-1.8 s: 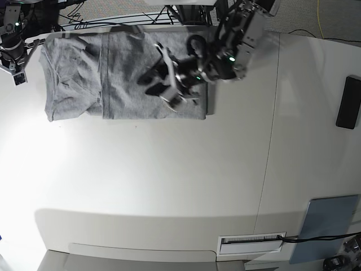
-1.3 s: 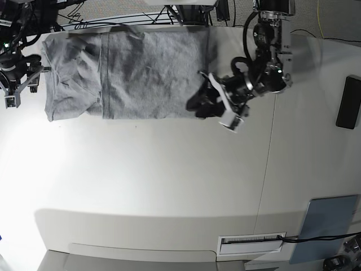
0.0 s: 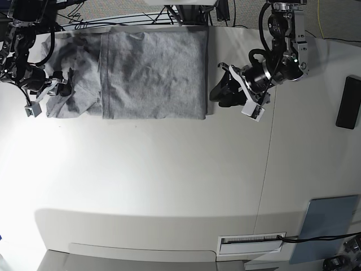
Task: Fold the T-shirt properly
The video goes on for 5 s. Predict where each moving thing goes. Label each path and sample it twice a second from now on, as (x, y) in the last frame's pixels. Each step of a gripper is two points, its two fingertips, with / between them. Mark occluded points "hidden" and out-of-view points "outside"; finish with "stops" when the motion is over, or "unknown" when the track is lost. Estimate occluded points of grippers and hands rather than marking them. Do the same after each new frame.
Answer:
grey printed T-shirt: (126, 75) (127, 75) (127, 75) (127, 75) (128, 75) (129, 75) (122, 80) (129, 82) (142, 81) (155, 81) (156, 81)
robot's left gripper: (220, 106)/(212, 101) (221, 106)/(213, 101) (221, 106)/(213, 101) (221, 106)/(213, 101) (221, 106)/(213, 101) (221, 97)/(212, 92) (222, 96)/(213, 91) (224, 91)/(215, 86) stops
robot's right gripper: (78, 81)/(68, 81) (78, 78)/(70, 78) (55, 71)/(45, 72) (76, 71)/(66, 71) (82, 71)/(75, 71) (81, 76)/(79, 76) (61, 93)/(59, 93) (127, 87)/(125, 88) (166, 77)/(164, 78) (194, 64)/(187, 71) (154, 87)/(146, 92)

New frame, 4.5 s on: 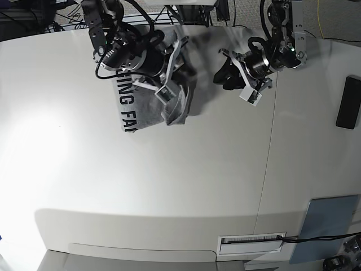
grey printed T-shirt: (155, 81) (156, 81) (156, 81) (157, 81) (159, 81) (159, 83) (157, 93) (163, 104) (167, 107) stops
robot's left gripper: (224, 89)/(216, 84) (224, 89)/(216, 84) (224, 90)/(216, 84) (224, 90)/(216, 84) (189, 83)/(189, 82) (168, 40)/(167, 39) (181, 66)/(180, 66) (210, 103)/(210, 103) (218, 116)/(217, 116) (227, 99)/(226, 98) (212, 91)/(212, 91)
robot's right gripper: (194, 64)/(187, 71) (154, 87)/(146, 92) (150, 67)/(141, 72) (179, 51)/(172, 58) (128, 112)/(127, 112) (125, 121)/(124, 122) (107, 127)/(106, 127) (101, 123)/(101, 123) (113, 89)/(113, 90) (101, 113)/(100, 113) (112, 116)/(112, 116)

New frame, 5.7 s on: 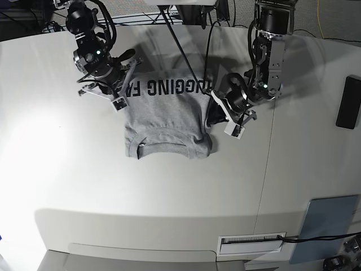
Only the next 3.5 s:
robot's left gripper: (214, 122)/(213, 122) (239, 105)/(239, 105) (275, 68)/(274, 68) (276, 17)/(276, 17) outside outside (272, 7)/(267, 8) (234, 14)/(228, 14)
robot's right gripper: (122, 86)/(122, 86) (94, 88)/(94, 88) (63, 64)/(63, 64) (61, 12)/(61, 12) outside outside outside (102, 1)/(101, 1)

